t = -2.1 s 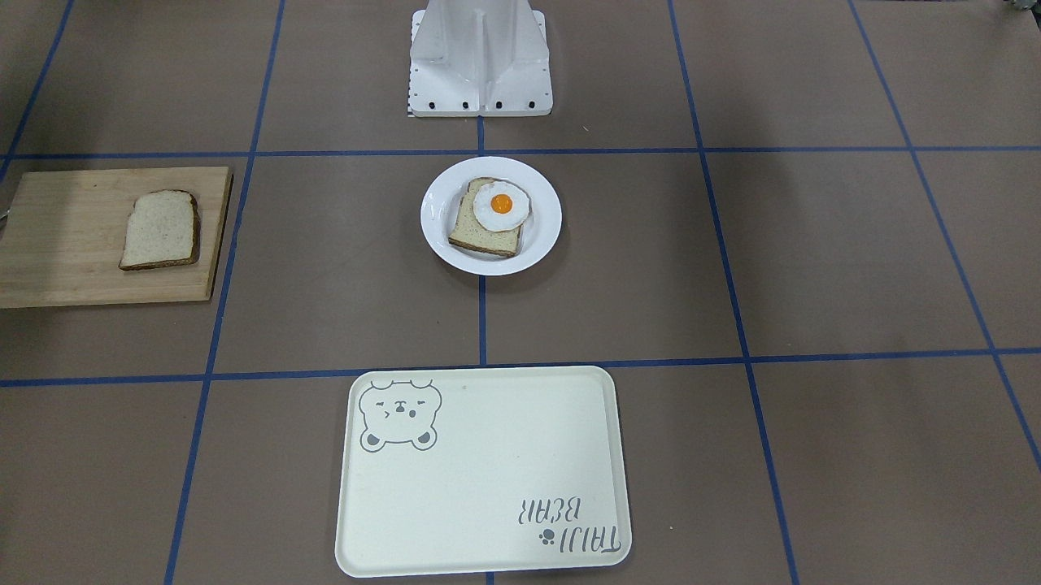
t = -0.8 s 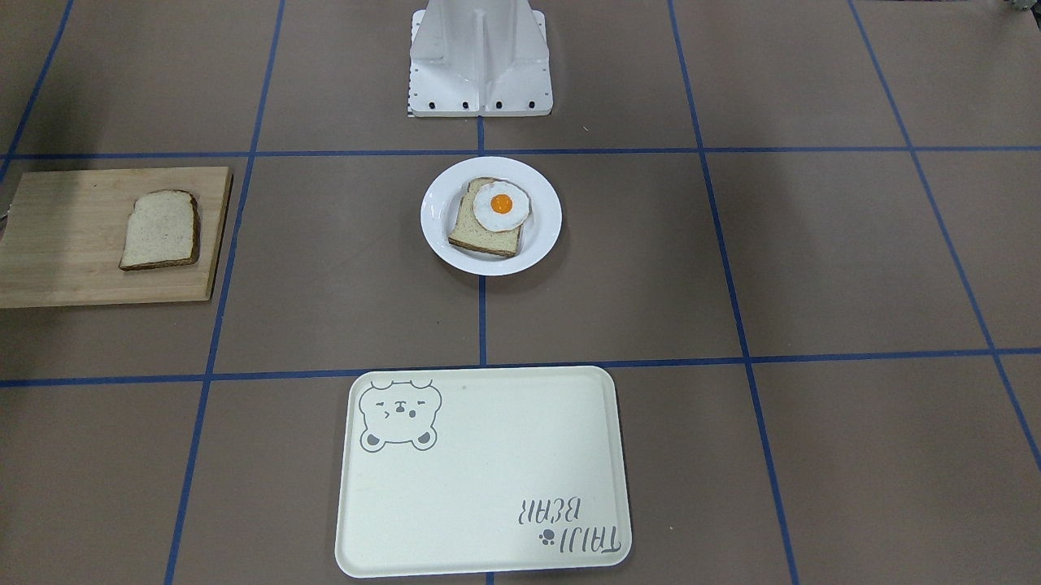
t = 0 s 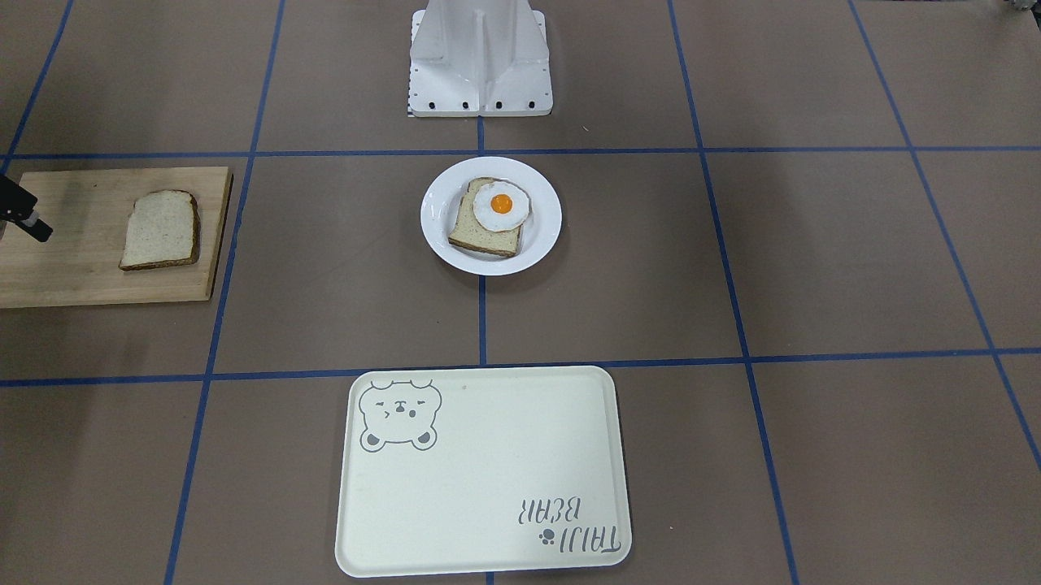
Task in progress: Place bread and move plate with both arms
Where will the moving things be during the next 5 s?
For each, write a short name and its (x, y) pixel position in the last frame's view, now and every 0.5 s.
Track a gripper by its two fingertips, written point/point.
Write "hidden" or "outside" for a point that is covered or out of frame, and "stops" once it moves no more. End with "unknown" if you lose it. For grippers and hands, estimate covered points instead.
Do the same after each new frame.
plain bread slice: (161, 231) (161, 231) (161, 231) (161, 231) (161, 231) (150, 230) (137, 228) (129, 231) (132, 240) (241, 234) (352, 227)
robot's right gripper: (47, 238)/outside (124, 252)/(79, 257) (138, 243)/(106, 246) (140, 230)/(111, 234) (143, 229)/(123, 232) (138, 229)/(135, 230) (124, 222)/(121, 223) (83, 211)/(82, 211) (97, 224)/(96, 225) (200, 245)/(199, 245) (340, 234)/(338, 235)

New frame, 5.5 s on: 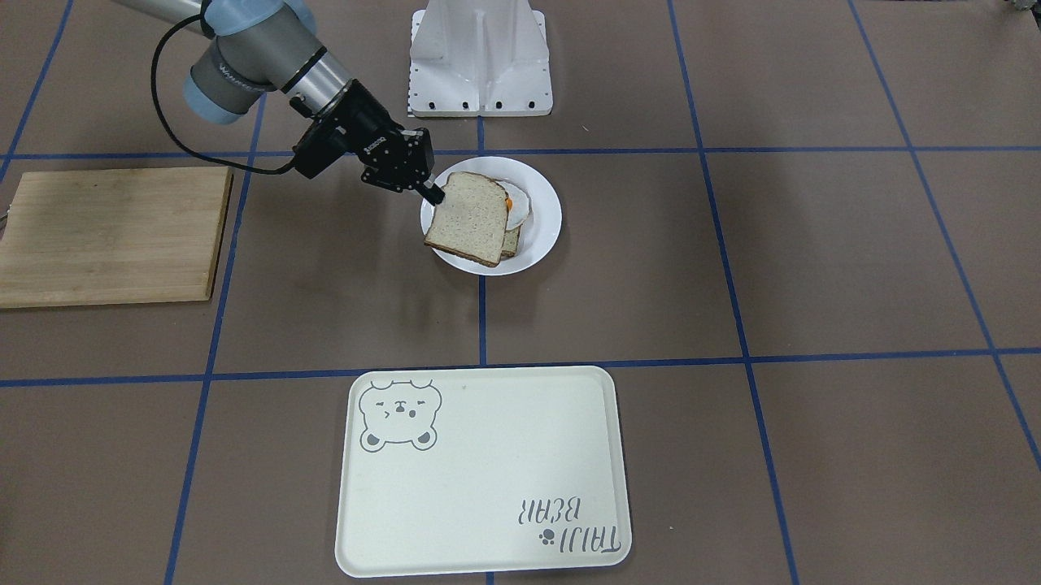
plain bread slice: (468, 219) (483, 213) (496, 206) stops
robot's left gripper: outside outside outside outside outside outside/(1019, 204) (954, 237)/(898, 204) (798, 224)/(757, 197) (663, 214)/(628, 190) (594, 200)/(564, 179) (567, 202)/(547, 188)
robot's right gripper: (441, 202)/(440, 203) (473, 188)/(472, 189) (469, 196)/(460, 201) (426, 231)/(382, 242) (248, 299)/(185, 301) (21, 293)/outside outside outside stops

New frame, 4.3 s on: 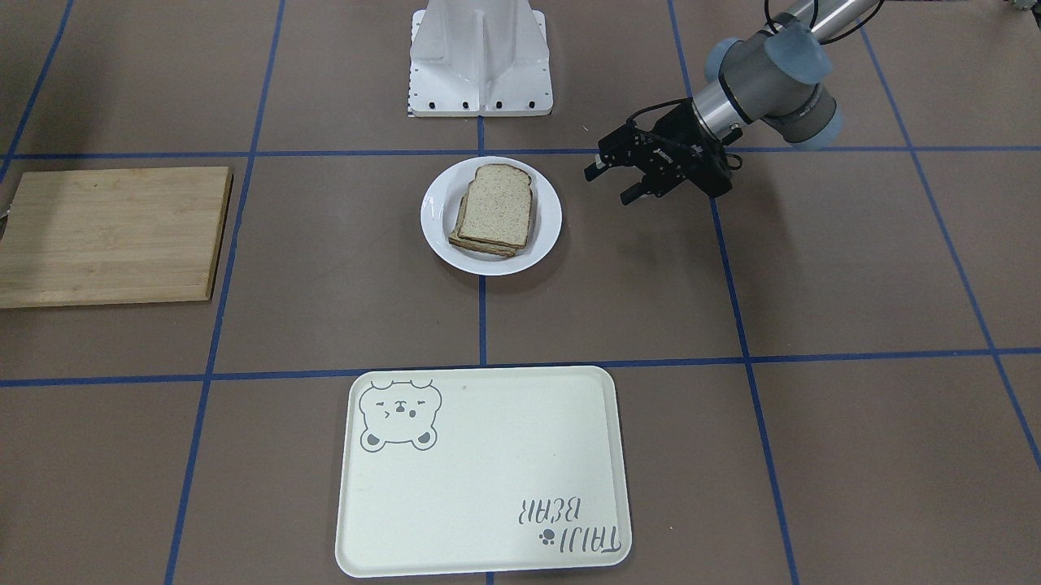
plain bread slice: (496, 206) (496, 206) (496, 206) (496, 206) (496, 206) (490, 205) (484, 204) (474, 199) (463, 193) (456, 200) (462, 238)
white plate with egg on bread: (491, 215) (491, 215) (491, 215) (491, 215) (491, 215) (486, 215) (479, 215) (471, 211) (462, 206) (455, 213) (459, 251)
robot's left gripper: (620, 201)/(586, 178) (575, 202)/(548, 184) (565, 202)/(547, 191) (560, 209)/(543, 199) (554, 211)/(540, 203) (548, 211)/(535, 203) (535, 204)/(528, 200) (526, 194)/(524, 192) (517, 183)/(516, 181) (509, 183)/(507, 182) (509, 215)/(508, 214)

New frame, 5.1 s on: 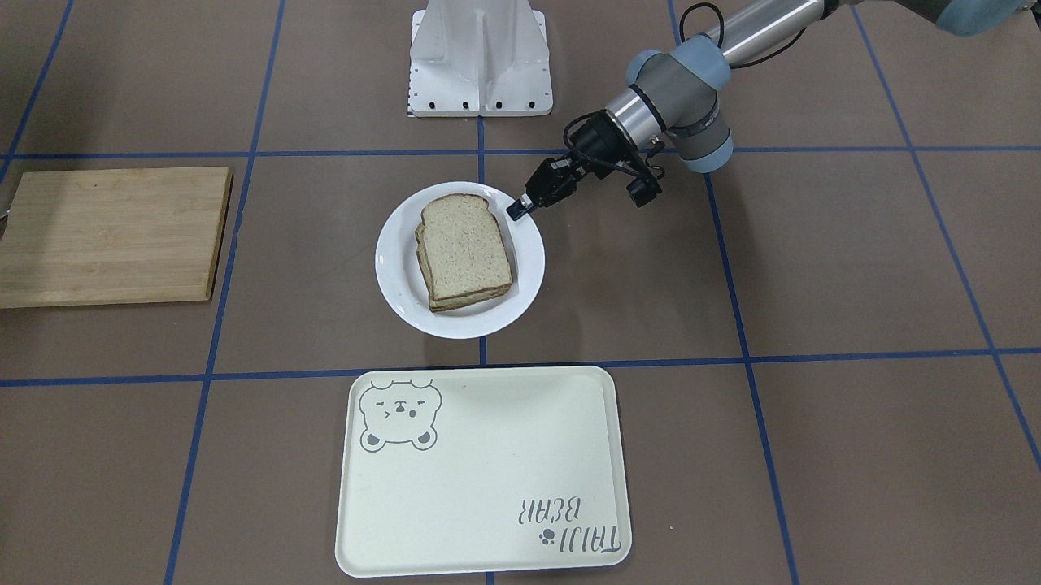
plain bread slice: (464, 247) (470, 326) (476, 404) (483, 483) stops
white plate with egg on bread: (460, 260) (469, 336) (477, 413) (486, 489) stops
robot's left gripper: (516, 227)/(515, 227) (530, 331)/(529, 331) (515, 410)/(514, 411) (502, 414)/(500, 416) (526, 361)/(500, 370) (530, 296)/(484, 290) (604, 265)/(541, 248) (783, 302)/(712, 281) (975, 304)/(892, 283) outside/(975, 262) outside

